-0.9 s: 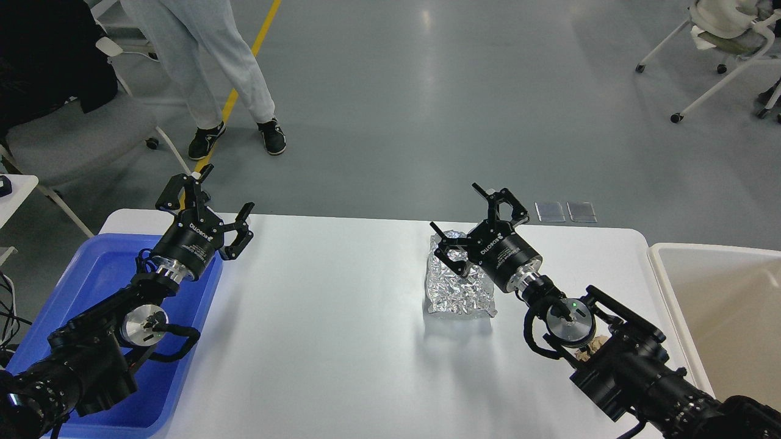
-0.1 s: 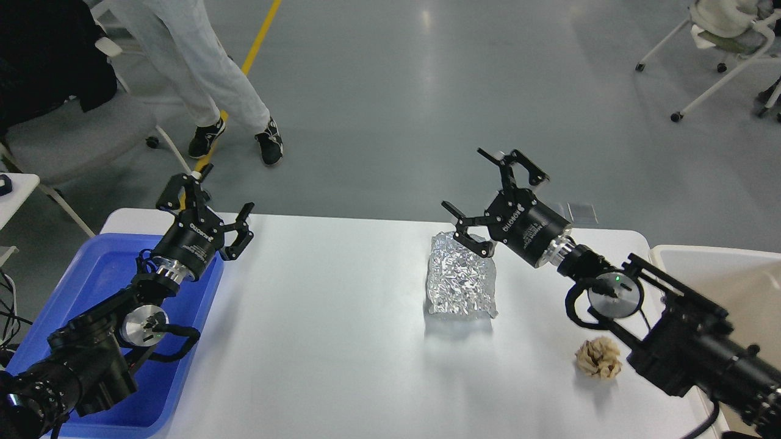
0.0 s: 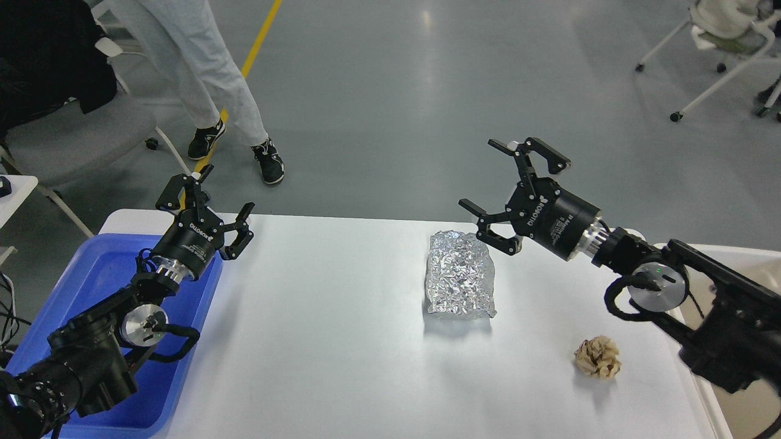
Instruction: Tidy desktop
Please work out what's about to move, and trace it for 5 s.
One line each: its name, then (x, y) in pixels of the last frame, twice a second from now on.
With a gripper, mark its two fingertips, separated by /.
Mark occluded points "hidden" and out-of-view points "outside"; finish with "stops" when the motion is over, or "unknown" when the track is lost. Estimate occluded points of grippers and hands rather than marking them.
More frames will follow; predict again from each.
crumpled aluminum foil tray: (460, 274) (460, 274) (460, 274) (460, 274) (460, 274) (460, 274) (460, 274) (460, 274) (460, 274) (466, 273) (432, 263)
robot's right gripper: (481, 137)/(448, 186) (505, 123)/(491, 183) (441, 188)/(462, 225) (431, 239)/(467, 252) (449, 249)/(486, 258) (465, 253)/(498, 261) (470, 257)/(502, 265) (483, 261)/(513, 269) (480, 268)/(508, 275) (482, 277)/(482, 277) (448, 271)/(448, 271)

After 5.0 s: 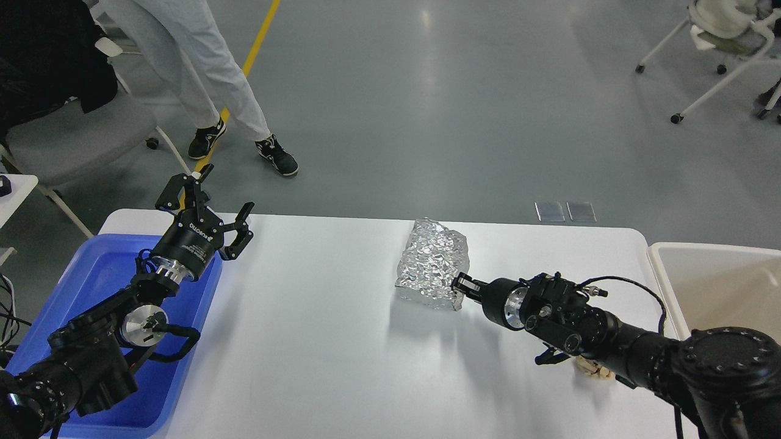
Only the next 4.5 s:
crumpled aluminum foil tray: (432, 263) (522, 194) (613, 124) (768, 199) (763, 313) hidden hidden hidden hidden hidden
robot's right gripper: (447, 271)/(447, 271) (458, 200)/(458, 200) (608, 134)/(608, 134) outside outside (776, 355)/(776, 355) (748, 341)/outside (754, 307)/outside (739, 184)/(738, 226) (638, 124)/(605, 163)

